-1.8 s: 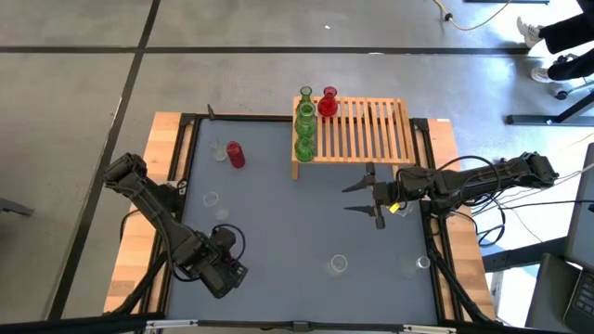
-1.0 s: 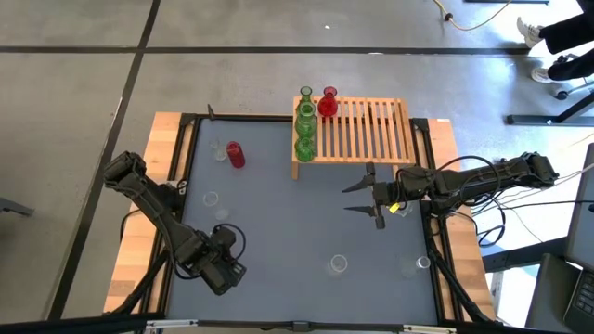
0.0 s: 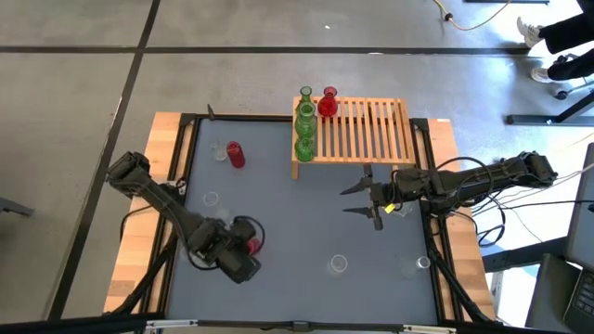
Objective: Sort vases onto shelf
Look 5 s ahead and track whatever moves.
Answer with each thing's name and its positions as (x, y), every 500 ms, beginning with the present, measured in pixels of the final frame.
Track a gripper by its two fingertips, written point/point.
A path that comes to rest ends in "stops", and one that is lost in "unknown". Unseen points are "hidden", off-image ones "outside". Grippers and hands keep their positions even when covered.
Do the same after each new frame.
round red glass vase: (250, 247) (281, 229) (290, 229) (295, 232) stops
robot's left gripper: (246, 249)/(247, 250) (277, 228)/(277, 229) (285, 228)/(286, 230) (291, 229)/(292, 232) (294, 225)/(297, 232) (287, 221)/(289, 231) (278, 225)/(281, 234) (282, 222)/(285, 231) (282, 212)/(286, 220) stops
robot's right gripper: (343, 209)/(340, 195) (337, 215)/(335, 201) (336, 216)/(334, 203) (336, 216)/(334, 203) (336, 216)/(334, 203) (336, 216)/(334, 203) (321, 219)/(320, 206) (306, 228)/(304, 216) (298, 231)/(295, 219) (289, 236)/(287, 224) (291, 231)/(290, 225)

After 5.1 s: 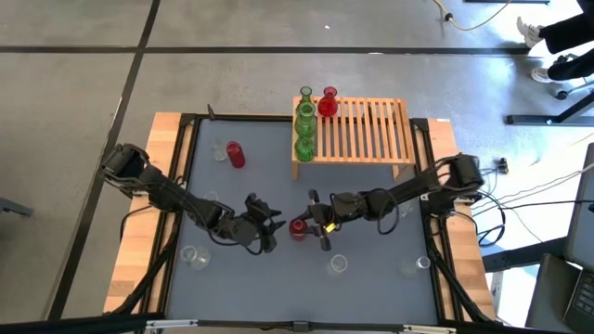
round red glass vase: (298, 229) (316, 209) (336, 151) (335, 126) (331, 122) stops
robot's left gripper: (282, 214)/(286, 222) (282, 216)/(286, 224) (282, 216)/(286, 224) (282, 216)/(286, 224) (282, 216)/(286, 224) (282, 216)/(286, 224) (282, 216)/(286, 224) (282, 216)/(286, 224) (282, 216)/(286, 224) (283, 219)/(286, 227) (277, 188)/(281, 197)
robot's right gripper: (293, 230)/(292, 223) (312, 207)/(311, 200) (335, 147)/(337, 141) (331, 117)/(334, 112) (327, 112)/(331, 107) (324, 114)/(328, 109) (323, 113)/(327, 108) (322, 113)/(329, 105) (323, 108)/(330, 99) (350, 110)/(357, 99) (363, 175)/(363, 162)

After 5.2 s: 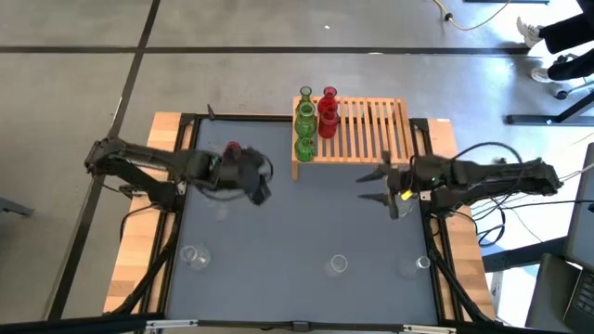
cylindrical red glass vase: (236, 155) (236, 155) (236, 155) (236, 155) (236, 155) (240, 157) hidden (283, 208) hidden hidden hidden
robot's left gripper: (263, 167)/(269, 174) (239, 150)/(247, 156) (236, 146)/(243, 151) (234, 146)/(241, 151) (230, 150)/(236, 155) (238, 156)/(241, 158) (255, 172)/(256, 174) (274, 204)/(275, 207) (284, 222)/(285, 224) (293, 225)/(294, 229) (294, 224)/(297, 235)

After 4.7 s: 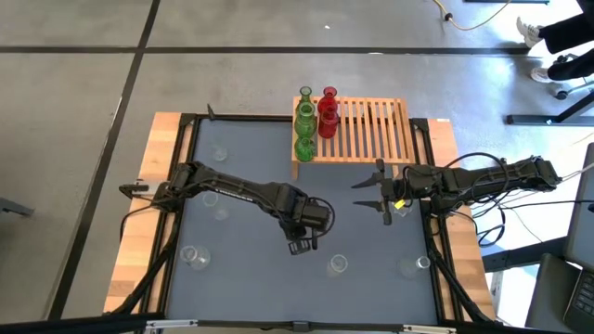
robot's left gripper: (294, 226)/(296, 231) (294, 219)/(296, 230) (287, 221)/(288, 233) (277, 223)/(280, 234) (279, 221)/(282, 231) stops
robot's right gripper: (353, 202)/(352, 189) (352, 205)/(350, 183) (352, 206)/(350, 184) (339, 212)/(337, 191) (312, 224)/(309, 203) (298, 228)/(295, 208) (293, 227)/(292, 211) (293, 223)/(292, 216) (293, 223)/(292, 214) (293, 226)/(291, 210) (287, 228)/(285, 213)

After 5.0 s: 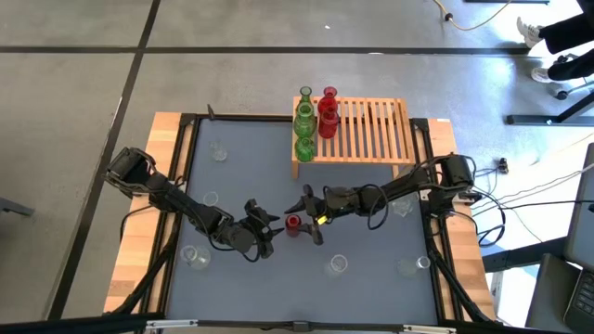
cylindrical red glass vase: (293, 225) (295, 225) (307, 212) (327, 171) (333, 142) stops
robot's right gripper: (287, 228)/(285, 213) (287, 224)/(286, 217) (300, 216)/(299, 208) (330, 173)/(330, 164) (330, 134)/(333, 127) (324, 136)/(327, 129) (324, 134)/(328, 127) (322, 135)/(328, 124) (323, 129)/(329, 117) (355, 174)/(354, 159) (395, 203)/(398, 191)

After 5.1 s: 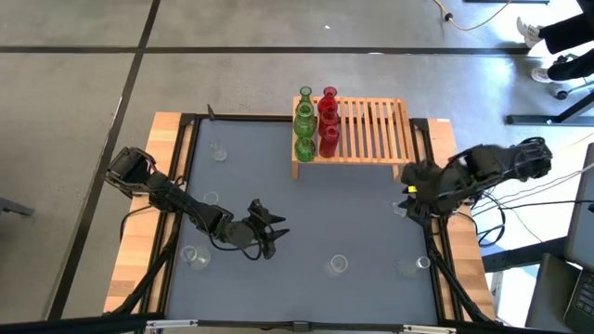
faceted clear glass vase: (402, 208) (402, 208) (402, 208) (401, 208) (395, 207) (380, 197) (361, 185) (357, 209) (359, 218) stops
robot's right gripper: (399, 205)/(403, 193) (409, 206)/(417, 196) (405, 208)/(413, 198) (408, 208)/(411, 202) (407, 202)/(407, 201) (397, 190)/(397, 189) (378, 177)/(378, 177) (366, 205)/(366, 205) (367, 211)/(367, 210) (366, 218)/(366, 208) (370, 213)/(370, 200)

